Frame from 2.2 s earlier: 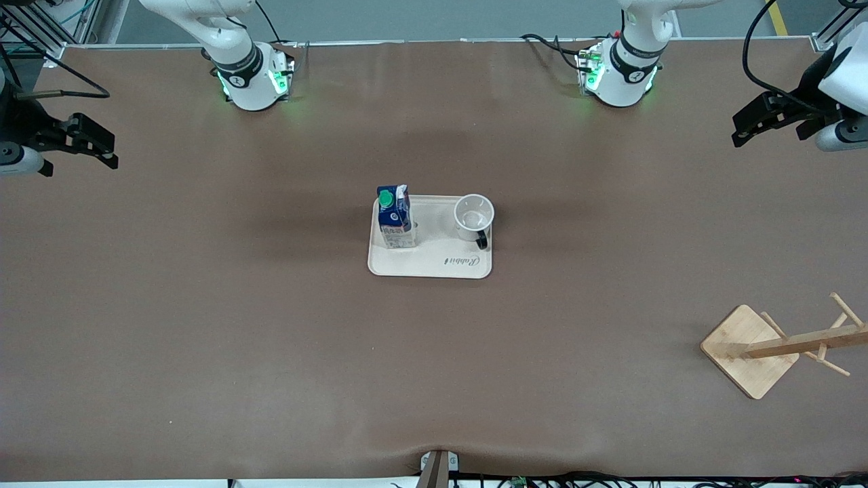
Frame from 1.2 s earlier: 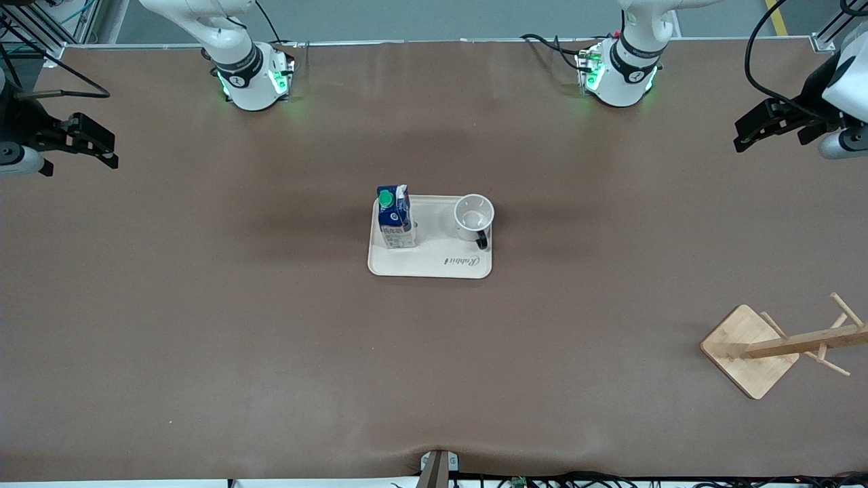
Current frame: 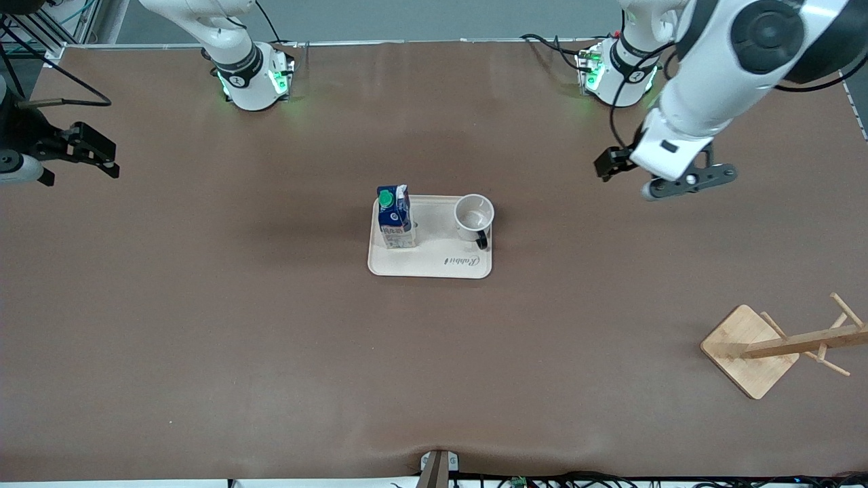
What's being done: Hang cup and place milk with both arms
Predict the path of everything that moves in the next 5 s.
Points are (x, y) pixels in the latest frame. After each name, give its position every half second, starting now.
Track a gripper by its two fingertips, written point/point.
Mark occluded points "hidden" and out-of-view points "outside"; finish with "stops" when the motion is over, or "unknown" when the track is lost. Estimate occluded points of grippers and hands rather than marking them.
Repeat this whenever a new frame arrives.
white smiley mug with black handle: (473, 218) (473, 218) (473, 218) (473, 218) (473, 217) (471, 216) (473, 222) (511, 227) (577, 227) (636, 224) (688, 221)
robot's left gripper: (606, 176)/(653, 166) (560, 190)/(602, 179) (507, 200)/(544, 189) (481, 205)/(509, 195) (476, 207)/(498, 198) (483, 206)/(489, 204) (483, 212)/(485, 211) (521, 219)/(523, 218) (601, 215)/(604, 214) (660, 220)/(664, 219) (714, 218)/(718, 217)
robot's right gripper: (56, 180)/(115, 173) (80, 204)/(135, 196) (96, 213)/(148, 204) (90, 220)/(137, 216) (106, 225)/(147, 221) (164, 225)/(207, 213) (186, 225)/(228, 212) (273, 210)/(315, 199) (337, 206)/(378, 198) (365, 203)/(405, 198) (372, 202)/(411, 198)

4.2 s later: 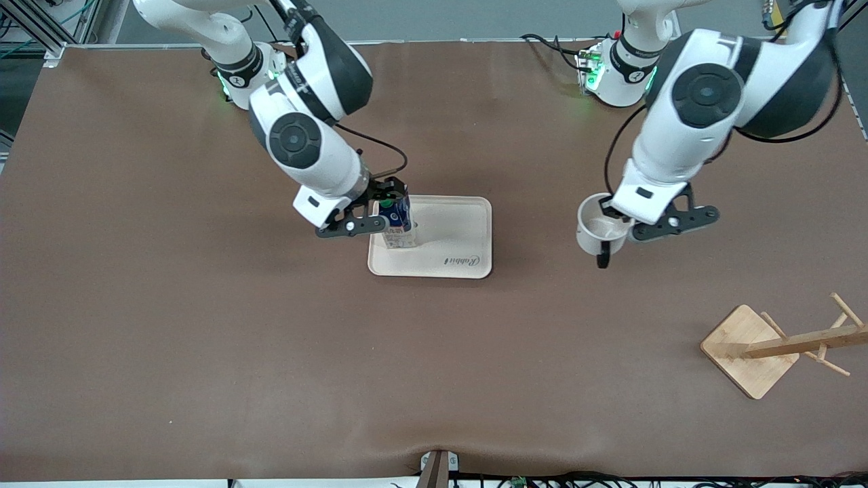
blue and white milk carton: (396, 217) (396, 217) (397, 218) (397, 219) (363, 233) (275, 244) (217, 246) (199, 244) (182, 241) stops
white smiley mug with black handle: (602, 226) (654, 223) (706, 220) (758, 217) (799, 219) (815, 235) (820, 250) (823, 259) (827, 268) (831, 276) (820, 300)
robot's left gripper: (625, 217)/(629, 216) (671, 217)/(674, 217) (737, 217)/(741, 217) (788, 216)/(792, 217) (828, 215)/(832, 215) (839, 242)/(843, 242) (849, 254)/(853, 255) (848, 266)/(852, 267) (856, 270)/(860, 270) (864, 275)/(867, 275) (858, 279)/outside
robot's right gripper: (353, 204)/(394, 198) (367, 203)/(407, 199) (371, 204)/(410, 199) (383, 203)/(412, 200) (358, 212)/(380, 211) (261, 219)/(286, 222) (151, 229)/(175, 230) (149, 231)/(170, 233) (153, 229)/(174, 229) (151, 225)/(184, 225) (149, 223)/(186, 223)

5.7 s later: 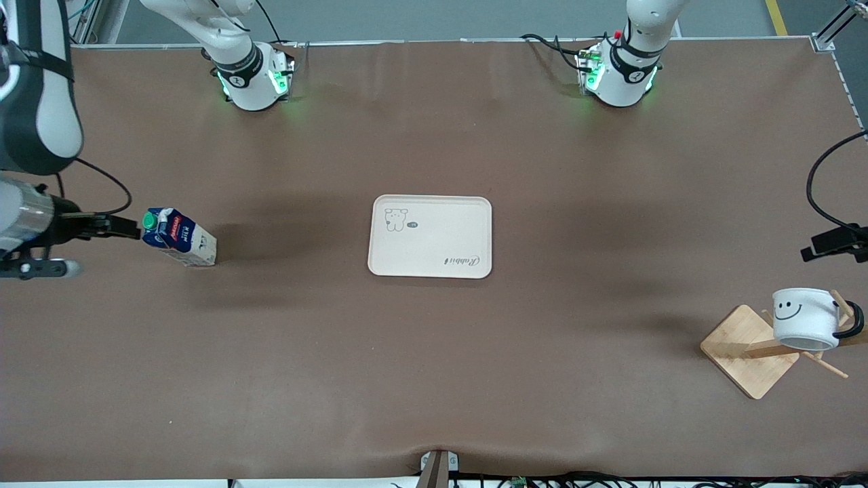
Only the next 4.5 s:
robot's left gripper: (806, 256)/(855, 257) (789, 231)/(840, 226) (789, 222)/(843, 218) (761, 200)/(820, 194) (730, 182)/(791, 176) (724, 171)/(784, 166) (713, 163)/(773, 158) (746, 161)/(806, 155) stops
robot's right gripper: (90, 234)/(136, 234) (12, 256)/(71, 256) (41, 185)/(97, 182) (25, 174)/(84, 172) stops

